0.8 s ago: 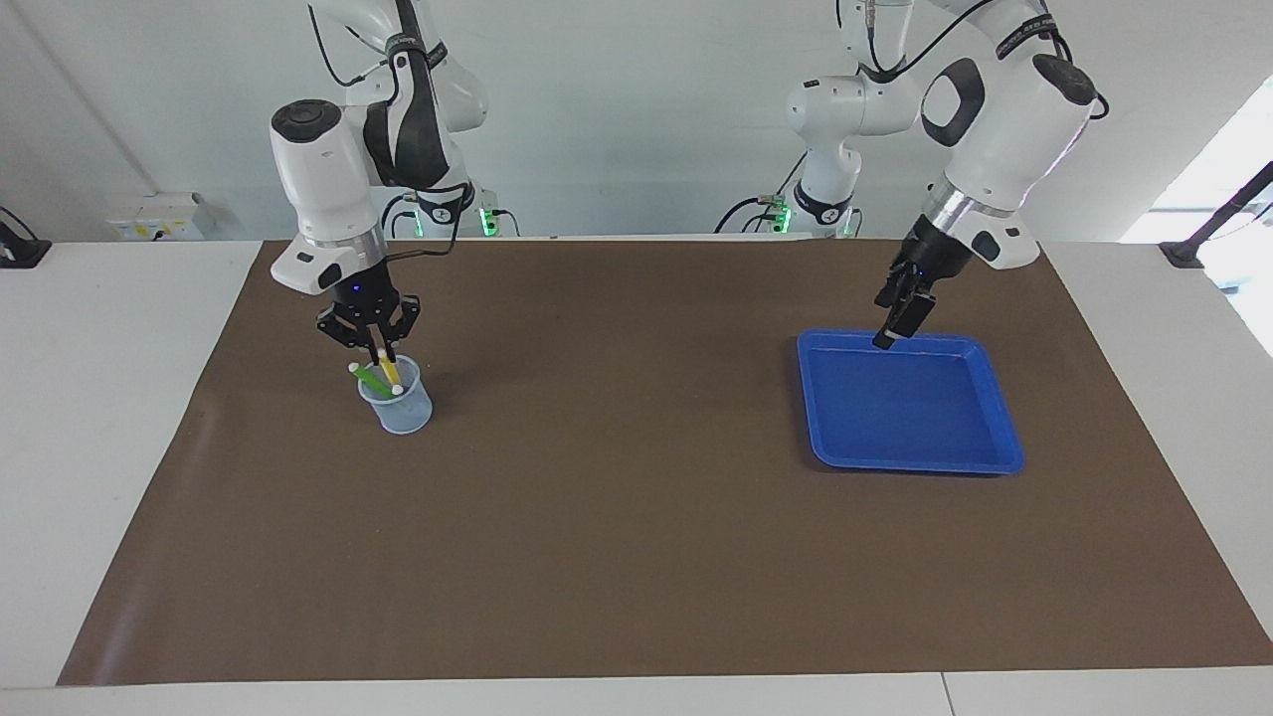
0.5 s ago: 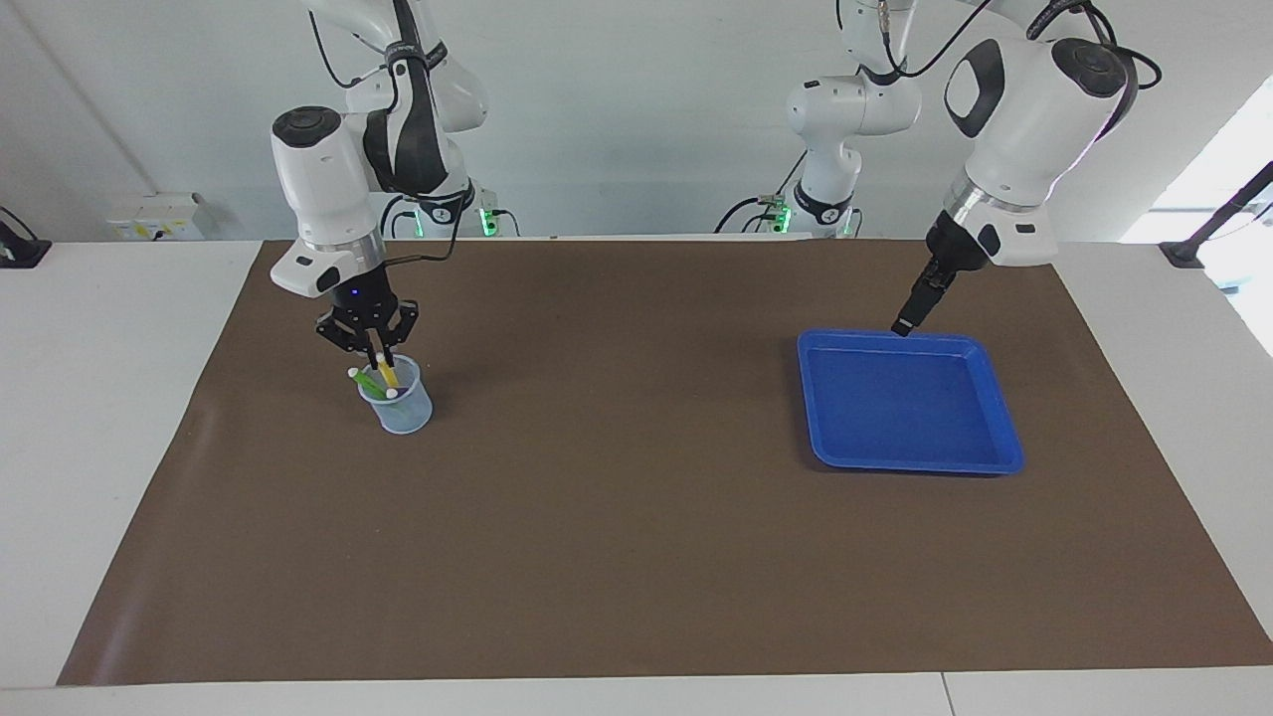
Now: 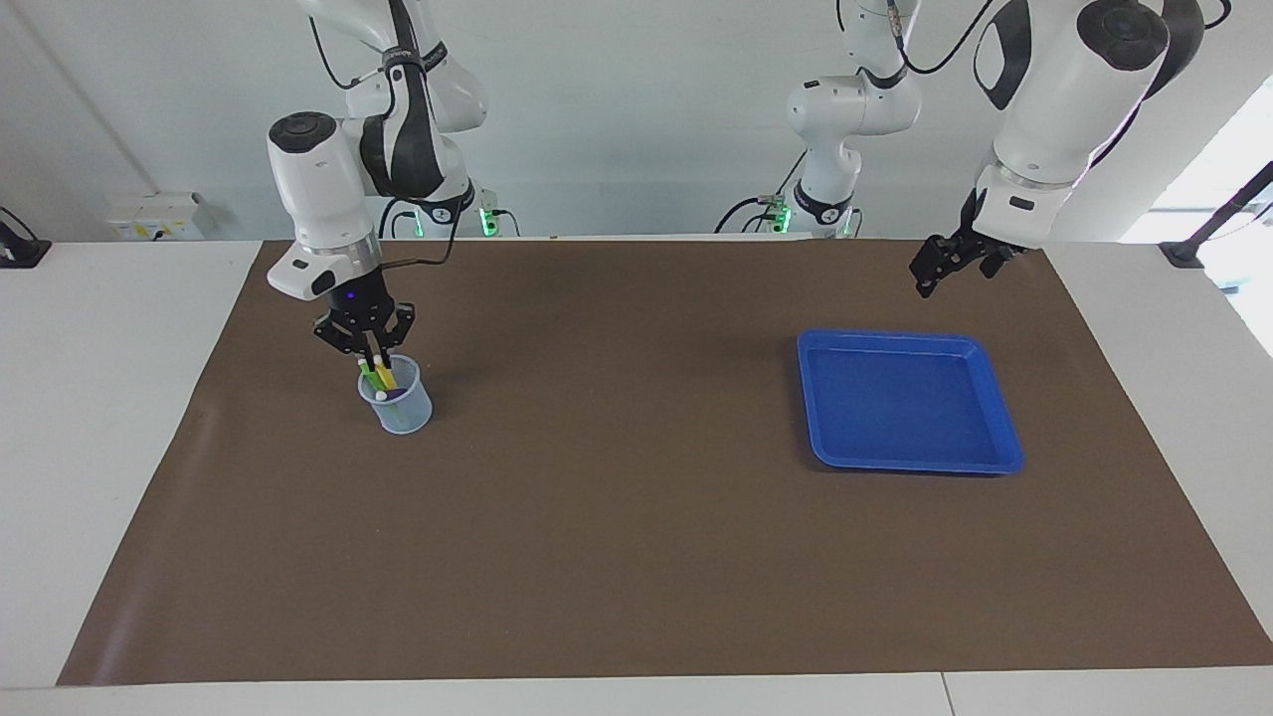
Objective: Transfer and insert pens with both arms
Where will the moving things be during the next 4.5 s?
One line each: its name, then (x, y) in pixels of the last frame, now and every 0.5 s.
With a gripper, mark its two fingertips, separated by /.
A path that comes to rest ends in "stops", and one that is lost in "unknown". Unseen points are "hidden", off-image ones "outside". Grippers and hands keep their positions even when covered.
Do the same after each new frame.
robot's left gripper: (925, 291)/(984, 273) (926, 261)/(995, 259) (910, 291)/(975, 286) (900, 297)/(966, 297) (904, 289)/(970, 289) stops
robot's right gripper: (373, 368)/(385, 366) (374, 370)/(385, 368) (360, 371)/(396, 366) (341, 362)/(398, 354) (314, 325)/(380, 317) (276, 289)/(350, 286) (287, 285)/(361, 286) (284, 287)/(356, 288) (291, 277)/(362, 277) (287, 273)/(359, 273)

